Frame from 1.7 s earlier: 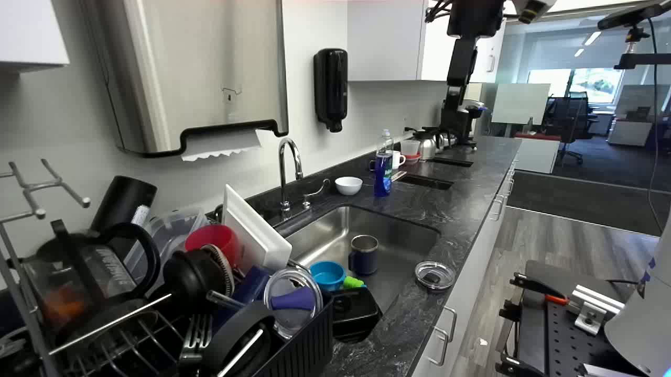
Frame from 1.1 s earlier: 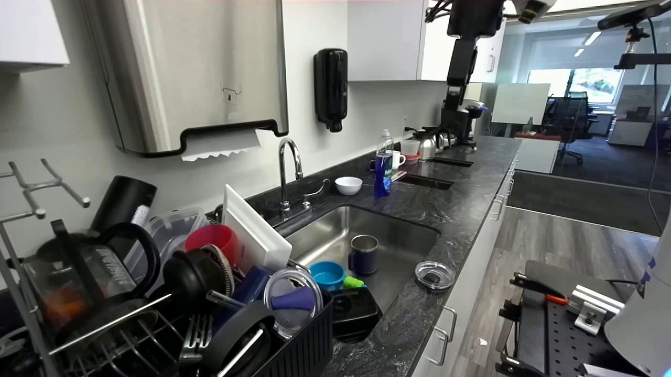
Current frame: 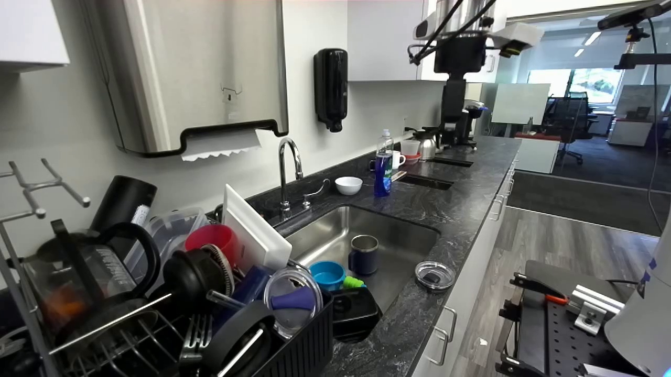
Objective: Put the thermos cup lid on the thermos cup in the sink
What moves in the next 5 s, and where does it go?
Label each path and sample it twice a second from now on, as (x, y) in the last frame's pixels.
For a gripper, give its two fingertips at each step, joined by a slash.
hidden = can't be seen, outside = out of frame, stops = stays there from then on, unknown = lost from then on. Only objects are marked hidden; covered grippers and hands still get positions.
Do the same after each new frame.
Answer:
gripper: (445, 132)/(446, 142) (438, 162)/(451, 174) (437, 182)/(452, 194) (431, 207)/(445, 221) (429, 211)/(443, 225) (430, 211)/(443, 225) (429, 211)/(443, 225) (433, 212)/(444, 226) (426, 217)/(440, 232) (417, 228)/(437, 242) (413, 236)/(435, 248)

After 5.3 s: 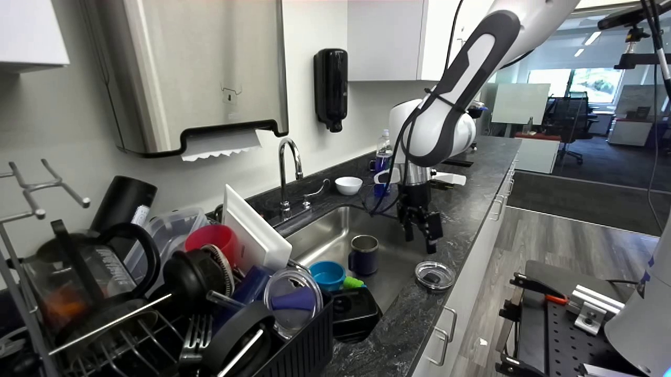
clear round thermos lid: (434, 275) (434, 275) (434, 275) (434, 275) (434, 275) (435, 276) (437, 279) (442, 284) (442, 283) (428, 267) (409, 244)
gripper: (410, 240)/(431, 251) (408, 252)/(428, 261) (416, 256)/(436, 259) (417, 256)/(437, 257) (418, 263)/(439, 263) (419, 264)/(440, 264) (426, 268)/(439, 269) (432, 270)/(434, 270) (432, 270)/(434, 270) (418, 254)/(420, 254) (405, 234)/(406, 234)

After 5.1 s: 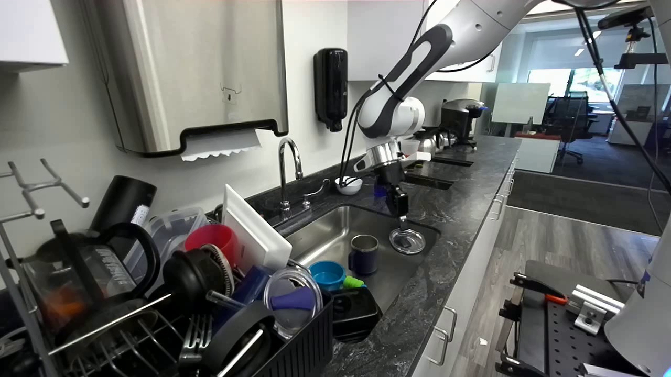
clear round thermos lid: (407, 241) (390, 232) (380, 232) (377, 232) (374, 231) (374, 231) (373, 231) (372, 231) (368, 233) (365, 235) (363, 237)
gripper: (404, 231)/(405, 231) (393, 222)/(393, 222) (383, 224)/(383, 223) (382, 223)/(381, 223) (383, 225)/(382, 224) (382, 224)/(382, 224) (382, 224)/(382, 224) (381, 224)/(380, 224) (376, 228)/(375, 228) (373, 228)/(372, 228) (373, 232)/(372, 232)

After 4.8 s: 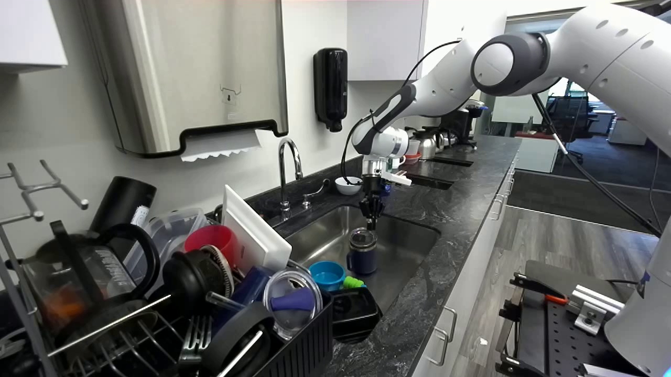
gripper: (373, 230)/(372, 230) (372, 232)/(370, 232) (372, 232)/(370, 232) (375, 232)/(368, 233) (374, 219)/(361, 220) (366, 210)/(356, 214) (362, 223)/(359, 226) (364, 231)/(364, 231) (372, 234)/(372, 234) stops

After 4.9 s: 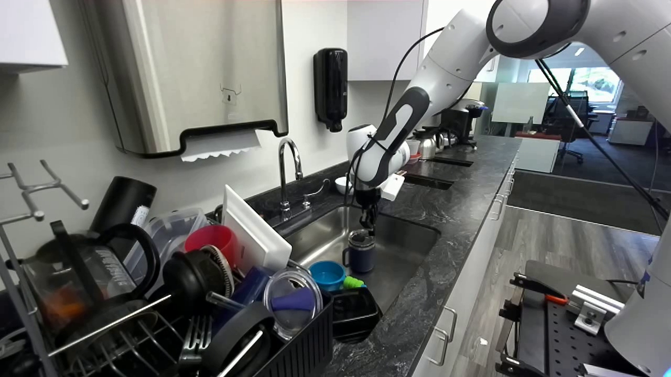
gripper: (372, 235)/(372, 235) (366, 225)/(366, 225) (367, 229)/(367, 229) (366, 234)/(366, 235) (367, 237)/(367, 237) (368, 237)/(368, 237) (366, 236)/(366, 236) (366, 232)/(366, 232) (370, 218)/(370, 219) (377, 203)/(377, 203) (377, 204)/(377, 204)

